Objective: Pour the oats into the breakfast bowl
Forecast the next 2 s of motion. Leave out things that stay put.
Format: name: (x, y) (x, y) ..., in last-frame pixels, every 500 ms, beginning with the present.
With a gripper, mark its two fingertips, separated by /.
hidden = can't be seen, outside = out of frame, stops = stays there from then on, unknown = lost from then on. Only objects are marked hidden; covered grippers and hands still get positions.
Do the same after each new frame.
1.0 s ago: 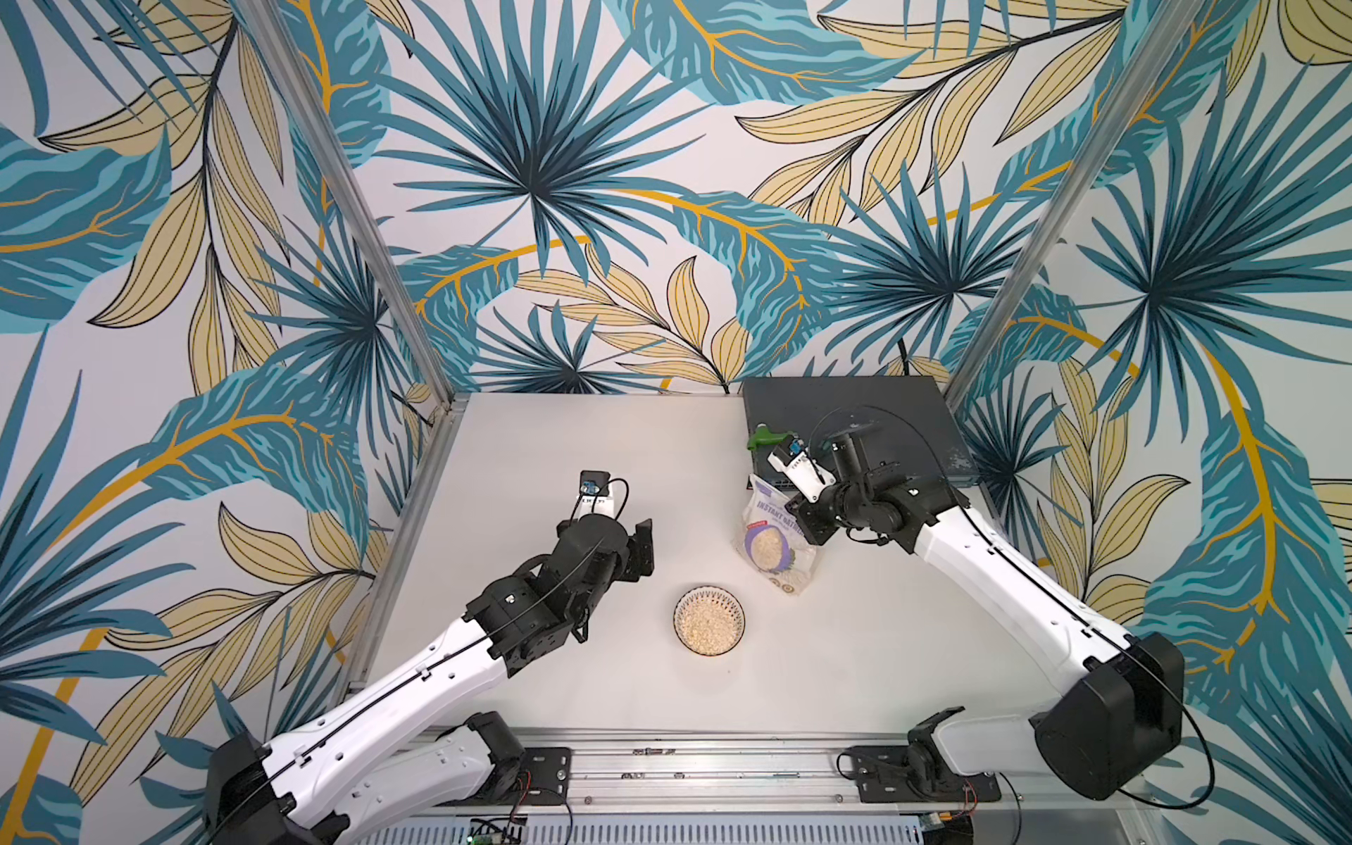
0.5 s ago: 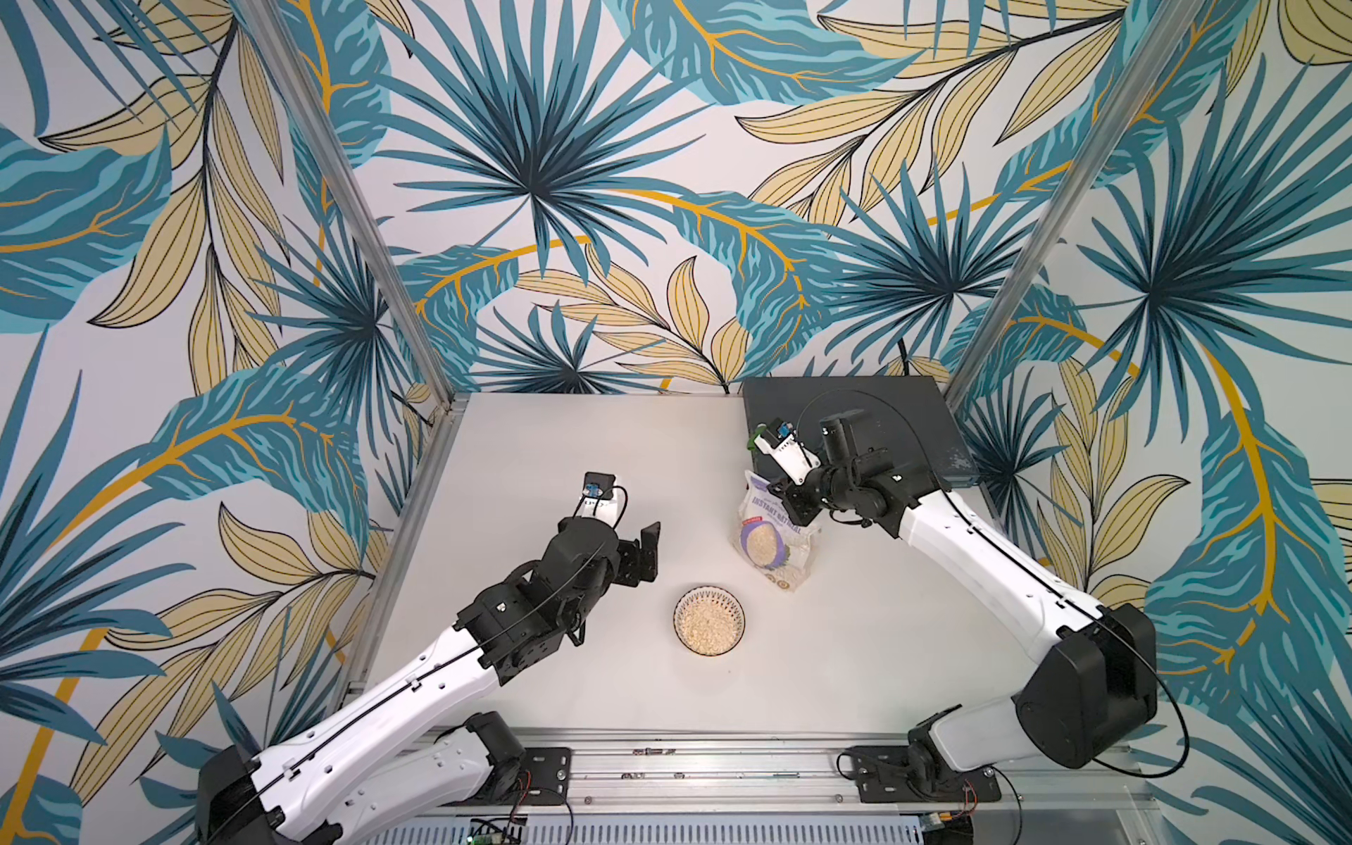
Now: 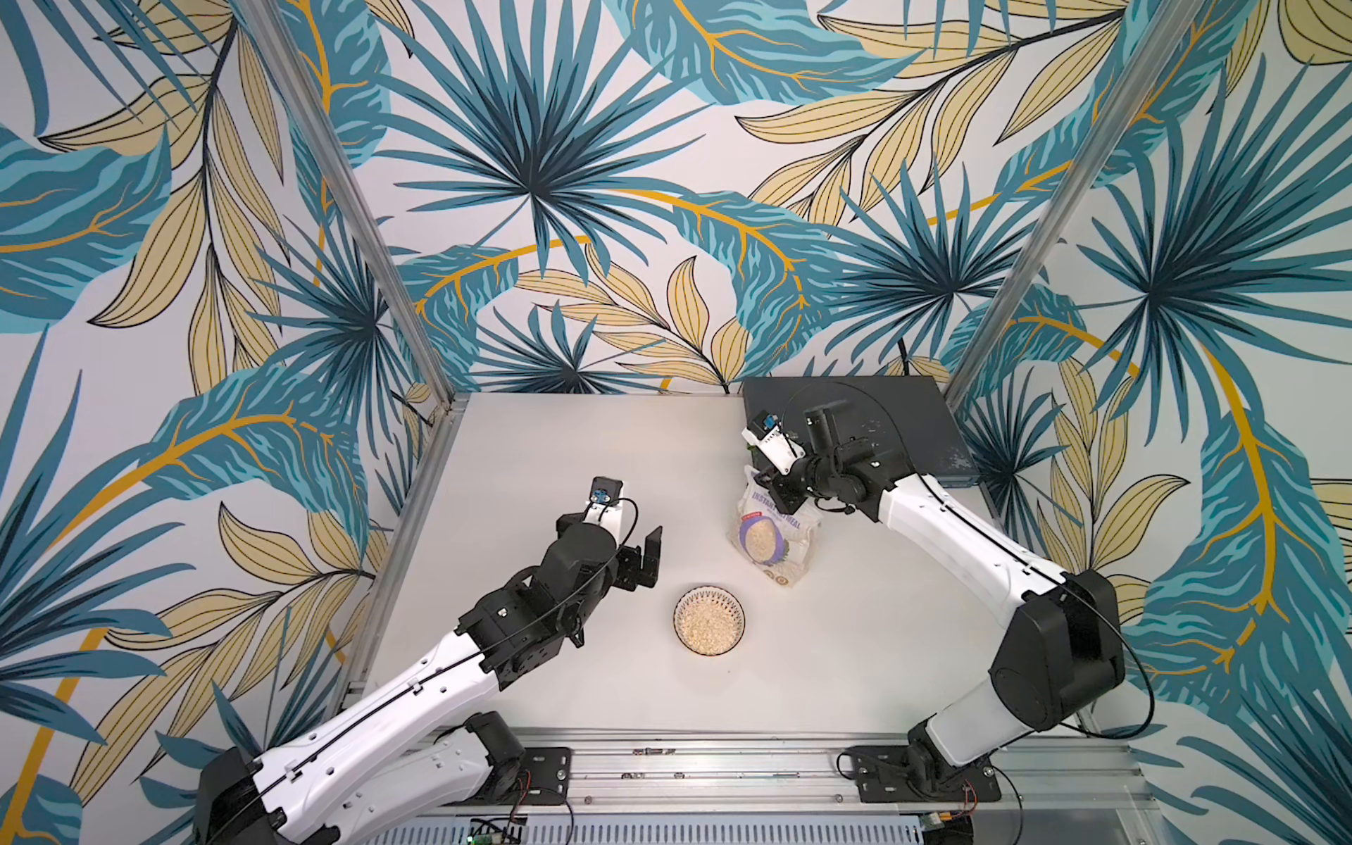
robot's left gripper: (600, 515)/(659, 531) (588, 515)/(648, 528) (536, 506)/(597, 504) (501, 506)/(557, 503) (509, 504)/(562, 505)
robot's right gripper: (756, 480)/(757, 478) (752, 472)/(753, 471) (776, 453)/(828, 427) (909, 482)/(974, 498) (903, 512)/(959, 529)

